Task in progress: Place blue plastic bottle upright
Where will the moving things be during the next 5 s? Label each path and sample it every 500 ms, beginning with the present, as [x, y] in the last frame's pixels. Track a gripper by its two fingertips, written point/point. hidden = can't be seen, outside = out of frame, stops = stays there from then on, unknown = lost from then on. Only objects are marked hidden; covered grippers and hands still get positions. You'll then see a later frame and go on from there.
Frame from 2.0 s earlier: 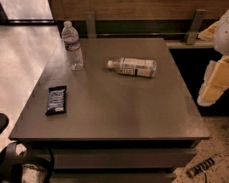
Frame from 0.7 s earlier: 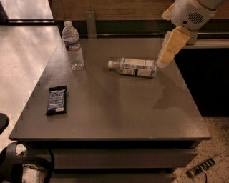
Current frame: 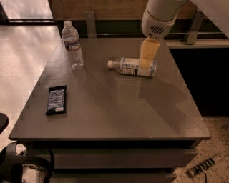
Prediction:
plastic bottle with blue and white label: [133, 67] [133, 67] [133, 67] [133, 67] [133, 67] [133, 68] [132, 69] [132, 67] [135, 64] [137, 58] [140, 48]
robot gripper with yellow fingers: [144, 71]/[148, 26] [138, 74]/[142, 35] [135, 76]/[140, 41] [132, 78]/[138, 46] [130, 81]/[137, 51] [130, 83]/[136, 56] [129, 84]/[135, 61] [130, 78]/[134, 64] [132, 74]/[136, 60] [135, 68]/[138, 54] [135, 58]/[139, 44]

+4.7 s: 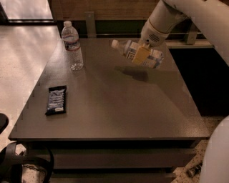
plastic bottle with blue and white label: [139, 54] [141, 44] [143, 39] [143, 35] [142, 32] [139, 32] [138, 35] [137, 39] [137, 43] [138, 47] [140, 50]
robot gripper with yellow fingers: [136, 64]/[139, 50] [135, 54]/[139, 41] [135, 49]/[139, 36] [136, 46]/[139, 32] [133, 43]/[137, 30] [131, 42]/[136, 30] [130, 46]/[135, 33] [128, 48]/[134, 36] [128, 51]/[134, 40] [129, 54]/[135, 43] [131, 56]/[138, 46]

